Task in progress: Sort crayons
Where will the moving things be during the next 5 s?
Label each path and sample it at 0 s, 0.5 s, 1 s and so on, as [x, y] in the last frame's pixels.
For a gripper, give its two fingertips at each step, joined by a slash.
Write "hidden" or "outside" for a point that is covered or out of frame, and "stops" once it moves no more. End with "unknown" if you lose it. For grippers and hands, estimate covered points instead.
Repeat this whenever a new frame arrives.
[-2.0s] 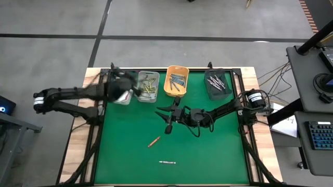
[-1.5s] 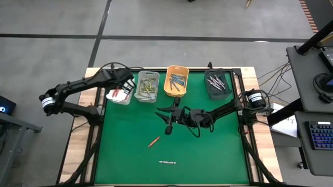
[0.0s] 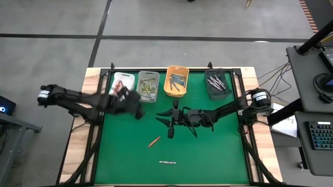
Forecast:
red crayon: [154, 142] [154, 142] [154, 142] [154, 142] [154, 142] [153, 141] [140, 122] [124, 99] [119, 89] hidden hidden
robot's left gripper: [140, 95]/[143, 98] [148, 127]/[149, 130] [154, 136]/[156, 140] [156, 138]/[157, 141] [154, 137]/[157, 143] [156, 140]/[156, 141] [143, 115]/[143, 115] [124, 84]/[124, 84] [119, 81]/[120, 81] [123, 82]/[125, 83] [136, 101]/[138, 103]
robot's right gripper: [156, 117]/[156, 114] [174, 137]/[174, 135] [191, 147]/[191, 144] [190, 147]/[191, 145] [190, 146]/[191, 144] [189, 145]/[190, 143] [188, 144]/[189, 142] [188, 143]/[188, 141] [188, 143]/[188, 141] [186, 144]/[186, 142] [178, 151]/[179, 149]

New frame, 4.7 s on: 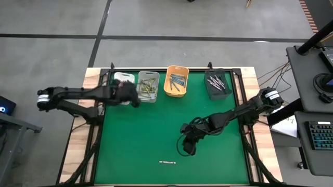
white crayon: [168, 162] [168, 162] [168, 162] [168, 162] [168, 162] [169, 153] [172, 142] hidden [216, 83] hidden [215, 86]
robot's left gripper: [130, 88]/[132, 89] [138, 112]/[139, 114] [136, 122]/[137, 125] [138, 125]/[139, 127] [138, 124]/[139, 127] [138, 125]/[139, 127] [138, 124]/[139, 126] [137, 122]/[138, 125] [137, 121]/[138, 124] stops
robot's right gripper: [183, 145]/[184, 143] [177, 155]/[177, 152] [178, 162]/[178, 159] [171, 162]/[171, 159] [172, 165]/[172, 161] [170, 162]/[170, 162] [174, 144]/[175, 144] [194, 93]/[194, 93] [213, 79]/[213, 79] [217, 83]/[218, 83] [212, 80]/[216, 78]

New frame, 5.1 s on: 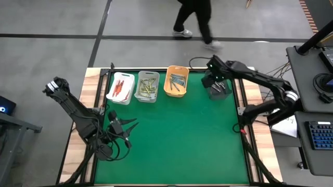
robot's left gripper: [137, 119]/[139, 122] [139, 117]/[139, 117] [146, 110]/[146, 110] [135, 101]/[135, 101] [126, 102]/[126, 102] [130, 108]/[130, 108] [132, 109]/[132, 109] [133, 110]/[133, 110] stops
robot's right gripper: [210, 80]/[214, 78] [191, 91]/[193, 88] [188, 98]/[188, 96] [194, 102]/[194, 100] [206, 105]/[206, 102] [212, 108]/[212, 105] [210, 105]/[210, 103] stops

